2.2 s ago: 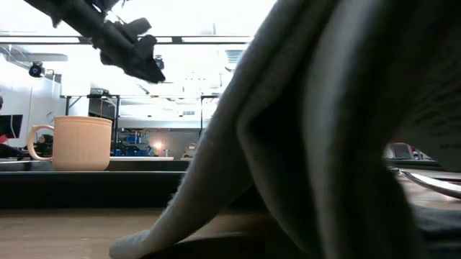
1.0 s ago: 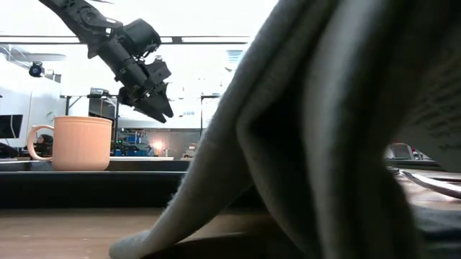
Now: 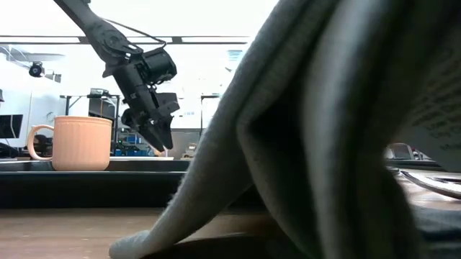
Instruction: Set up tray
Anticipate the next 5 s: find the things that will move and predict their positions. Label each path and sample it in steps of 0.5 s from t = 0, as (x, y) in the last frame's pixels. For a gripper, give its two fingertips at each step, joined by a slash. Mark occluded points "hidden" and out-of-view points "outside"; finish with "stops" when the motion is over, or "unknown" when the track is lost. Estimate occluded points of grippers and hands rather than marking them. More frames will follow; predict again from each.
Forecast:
white plate: (137, 163) (137, 163) (140, 158) (144, 154) (149, 147) (161, 135) (169, 126) (181, 115) (187, 101) (182, 92) (142, 107)
robot's left gripper: (159, 142)/(167, 141) (154, 152)/(162, 153) (155, 156)/(160, 157) (158, 156)/(158, 156) (170, 131)/(170, 131) (184, 112)/(184, 112) (183, 111)/(183, 111) (190, 99)/(190, 99) (190, 80)/(190, 80) (171, 62)/(171, 62) (127, 57)/(127, 57)

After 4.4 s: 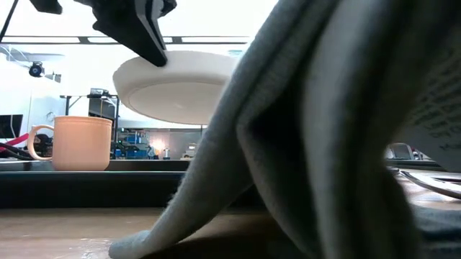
white plate: (189, 89) (150, 104) (111, 119) (70, 135) (54, 146) (51, 150) (54, 157) (59, 165) (61, 168) stops
robot's left gripper: (176, 66)/(176, 66) (136, 55)/(136, 55) (72, 59)/(72, 59) (28, 89)/(28, 89) outside outside outside outside (81, 33)/(67, 27) (64, 7)/outside (61, 7)/outside

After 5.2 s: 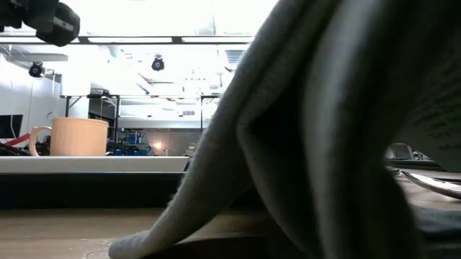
robot's left gripper: outside (29, 14)/(4, 3) outside outside outside outside stops
robot's right gripper: (315, 103)/(313, 104) (315, 102)/(313, 103) (315, 103)/(313, 103) (315, 105)/(313, 105) (303, 113)/(303, 112) (283, 126)/(282, 121) (272, 146)/(270, 140) (269, 164)/(268, 159) (264, 155)/(264, 155) (245, 121)/(245, 121) (221, 120)/(221, 120)

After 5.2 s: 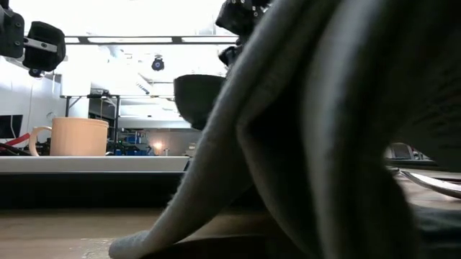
dark gray bowl: (215, 101) (178, 100) (142, 98) (105, 96) (94, 108) (83, 117) (77, 120) (78, 125) (80, 130) (76, 133) (73, 133)
robot's right gripper: (210, 114)/(210, 114) (197, 103)/(197, 103) (180, 100)/(180, 100) (137, 115)/(137, 115) (121, 128)/(121, 128) (118, 135)/(118, 135) (110, 136)/(110, 136) (110, 143)/(110, 143) (112, 147)/(111, 147) (102, 139)/(97, 135) (100, 135)/(90, 129)

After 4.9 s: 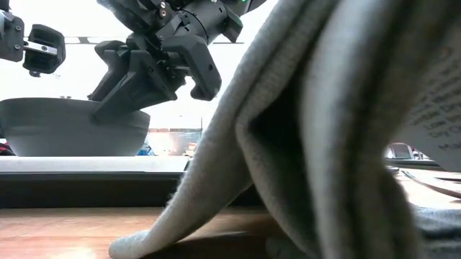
robot's right gripper: (100, 137)/(91, 131) (106, 125)/(93, 118) (105, 105)/(94, 100) (146, 111)/(133, 110) (210, 104)/(193, 110) (247, 87)/(231, 104) (253, 72)/(246, 98) (245, 70)/(239, 97) (277, 66)/(267, 87) (294, 6)/(278, 43) (308, 75)/(290, 104)

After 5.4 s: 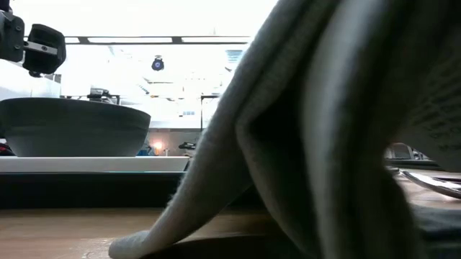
gray cloth napkin: (331, 137) (343, 143) (321, 133) (264, 145) (237, 109) (246, 123) (255, 136) (264, 150) (279, 148) (288, 149) (300, 146)
robot's right gripper: (321, 111)/(304, 135) (332, 137)/(317, 156) (322, 144)/(322, 144) (237, 116)/(237, 116) (219, 87)/(219, 87) (221, 79)/(221, 79) (220, 87)/(220, 87) (245, 141)/(245, 141) (252, 142)/(252, 142) (258, 146)/(258, 146) (261, 145)/(261, 145)

